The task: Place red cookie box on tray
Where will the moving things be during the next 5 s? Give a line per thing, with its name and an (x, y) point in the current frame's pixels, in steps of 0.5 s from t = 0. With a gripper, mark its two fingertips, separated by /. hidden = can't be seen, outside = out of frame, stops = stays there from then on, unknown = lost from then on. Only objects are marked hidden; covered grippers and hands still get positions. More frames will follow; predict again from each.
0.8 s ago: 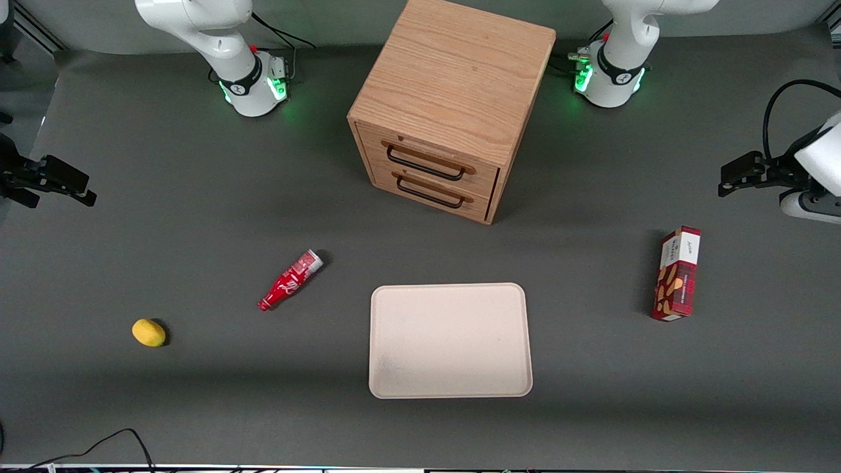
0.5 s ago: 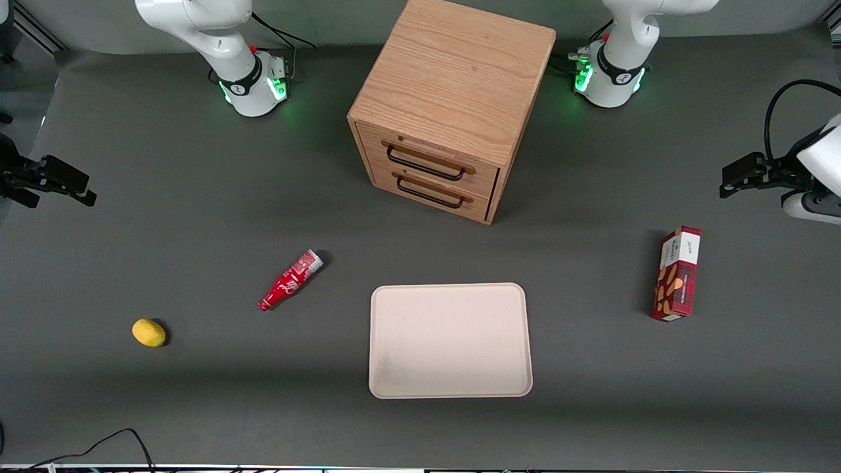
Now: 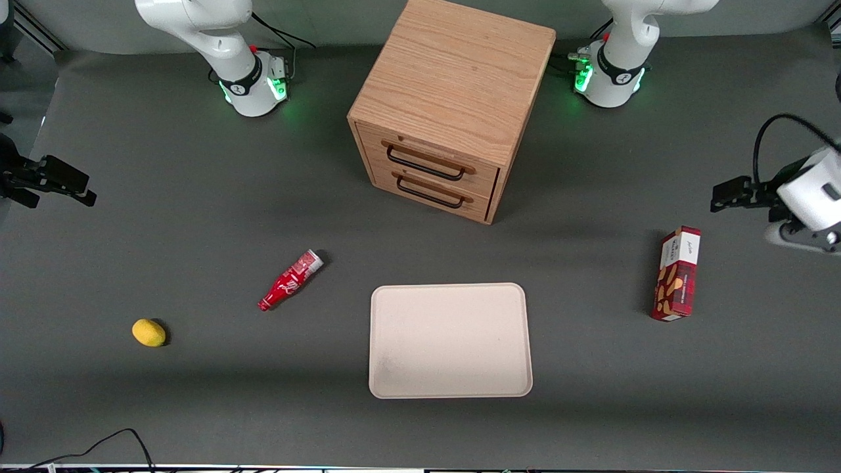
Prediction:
red cookie box: (675, 275) (675, 275) (675, 275) (675, 275) (675, 275) (675, 275) (677, 271) (703, 251) (695, 240) (600, 277) (529, 320)
gripper: (713, 207)/(767, 216) (700, 251)/(745, 262) (679, 262)/(720, 275) (667, 270)/(706, 282) (664, 272)/(701, 283) (671, 276)/(685, 280) (671, 276)/(685, 281) (694, 255)/(709, 260) (722, 232)/(740, 238) (577, 279)/(594, 282) (509, 330)/(524, 331)

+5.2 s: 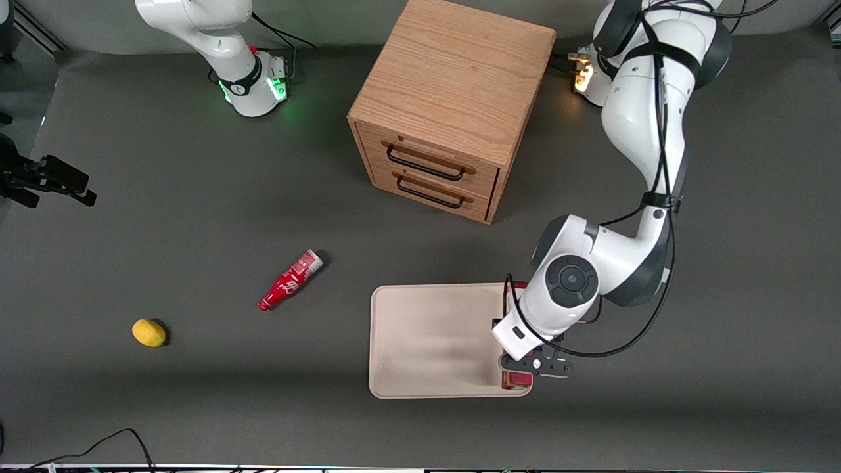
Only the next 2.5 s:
gripper: (511, 339)/(525, 341) (500, 340)/(514, 342) (498, 343)/(519, 344) (491, 339)/(530, 342) (532, 312)/(577, 316) (624, 279)/(674, 286)

